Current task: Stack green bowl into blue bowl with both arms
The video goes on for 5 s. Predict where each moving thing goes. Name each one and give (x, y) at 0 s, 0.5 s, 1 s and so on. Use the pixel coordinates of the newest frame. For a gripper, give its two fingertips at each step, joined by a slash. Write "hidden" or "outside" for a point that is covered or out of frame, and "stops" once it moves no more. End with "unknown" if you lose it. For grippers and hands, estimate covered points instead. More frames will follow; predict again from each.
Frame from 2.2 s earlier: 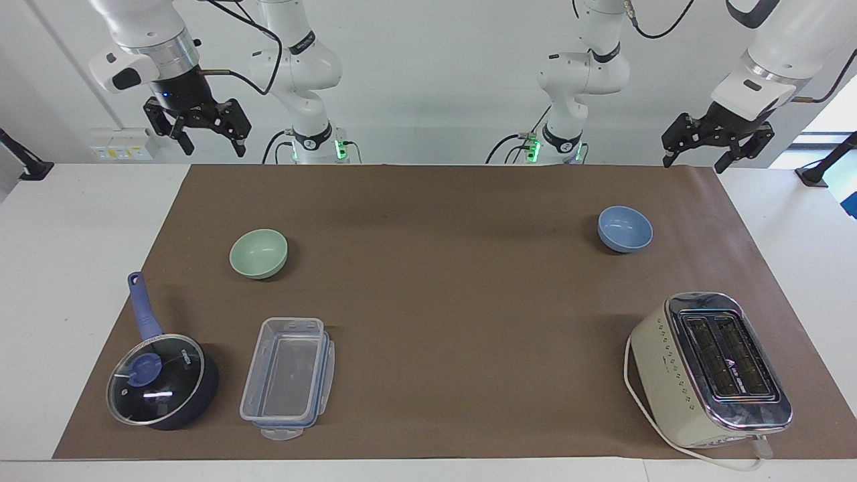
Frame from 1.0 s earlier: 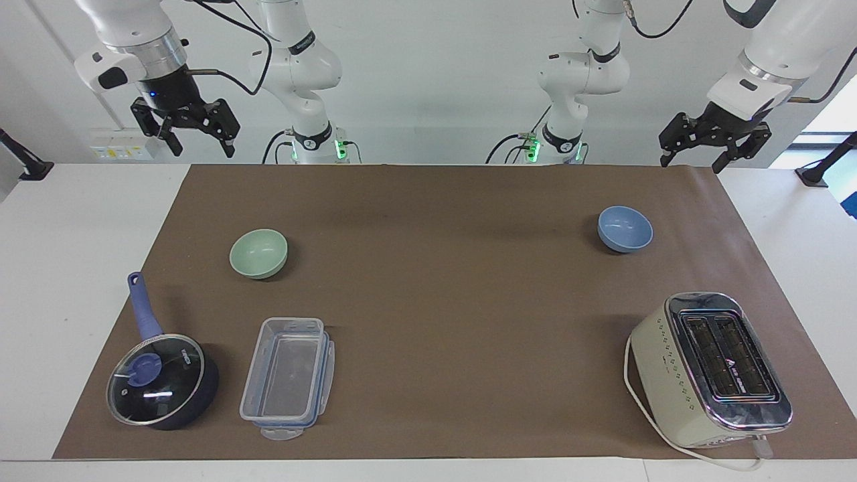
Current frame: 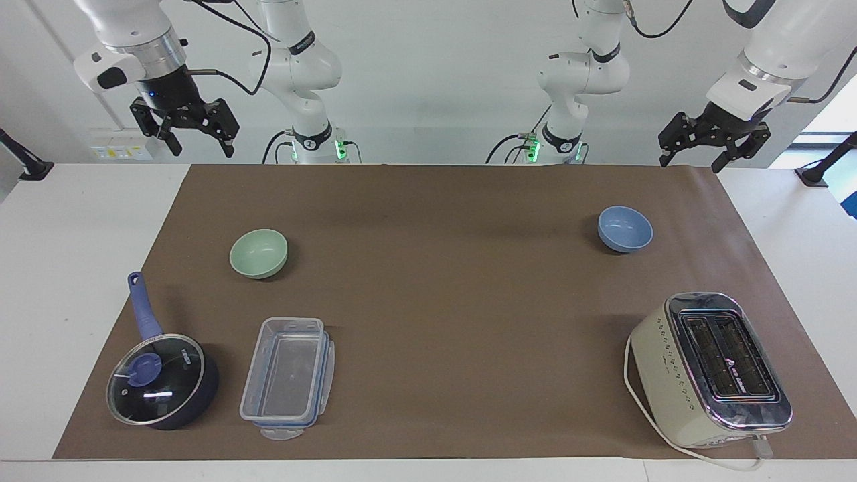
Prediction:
robot's left gripper: (667, 164)/(715, 169) (667, 163)/(715, 169) (667, 163)/(715, 169) (670, 164)/(717, 169) (672, 170)/(715, 175) (667, 182)/(705, 190) (671, 191)/(705, 200) (664, 200)/(693, 208) (647, 212)/(672, 219) (643, 225)/(662, 230) (641, 233)/(656, 237)

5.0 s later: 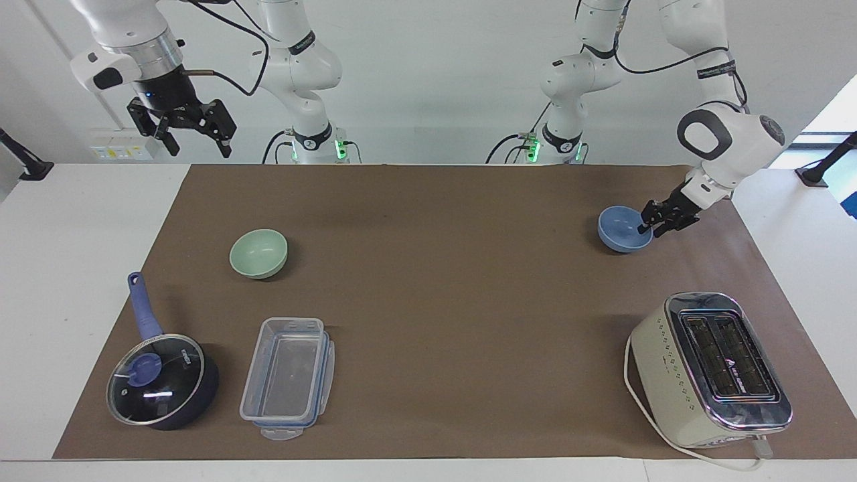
blue bowl: (625, 229) (627, 228) (618, 218) (561, 218) (481, 221) (445, 227) stops
robot's left gripper: (642, 233)/(657, 236) (645, 236)/(646, 236) (640, 228)/(641, 228) (584, 228)/(585, 229) (493, 226)/(495, 227) (463, 234)/(464, 234) (463, 236)/(465, 236) (453, 234)/(477, 236) (489, 224)/(525, 229) (587, 204)/(629, 212) (645, 184)/(695, 191)
robot's right gripper: (177, 152)/(226, 154) (177, 152)/(226, 154) (177, 152)/(226, 154) (177, 152)/(226, 154) (177, 152)/(226, 154) (177, 152)/(225, 154) (177, 153)/(226, 155) (176, 152)/(225, 154) (183, 163)/(230, 164) (192, 207)/(235, 207) (206, 243)/(245, 243)

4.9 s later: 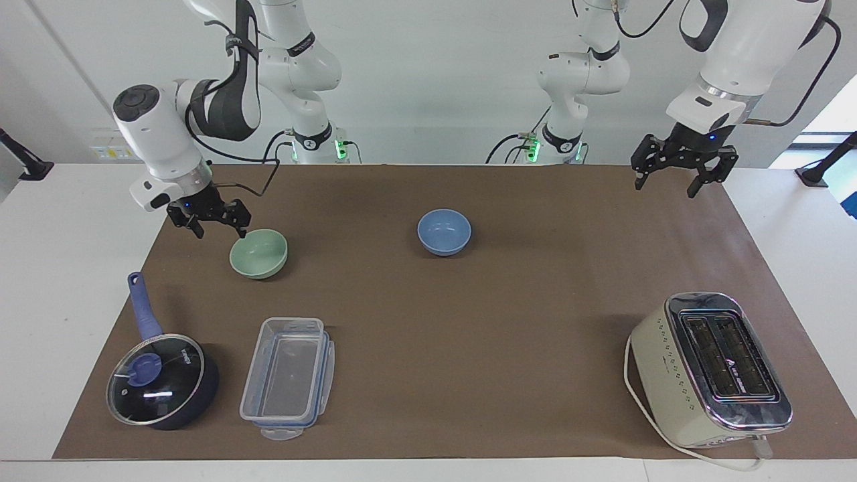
green bowl: (258, 253) (258, 253) (258, 253) (258, 252) (259, 241) (284, 220) (344, 215) (415, 213) (442, 216) (448, 220) (446, 222)
robot's right gripper: (203, 237)/(243, 237) (212, 255)/(249, 255) (219, 256)/(250, 256) (235, 258)/(238, 258) (226, 245)/(228, 245) (251, 225)/(253, 224) (316, 219)/(318, 219) (388, 220)/(390, 219) (417, 222)/(419, 221) (420, 228)/(422, 227) (421, 228)/(422, 228)

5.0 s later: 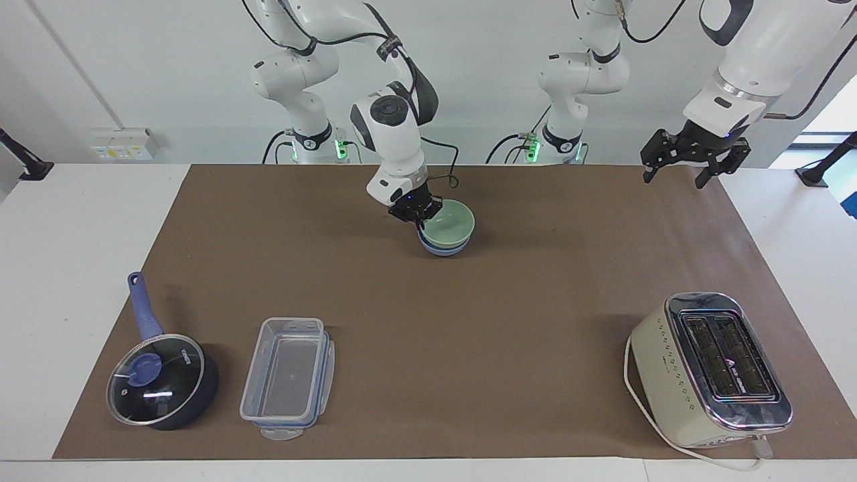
robot's right gripper: (420, 228)/(422, 228) (420, 228)/(421, 228) (419, 228)/(421, 228) (419, 229)/(421, 228) (418, 229)/(423, 229) (414, 230)/(432, 228) (367, 226)/(405, 224) (288, 209)/(328, 212) (226, 188)/(269, 193) (191, 156)/(238, 162) (190, 147)/(238, 152)

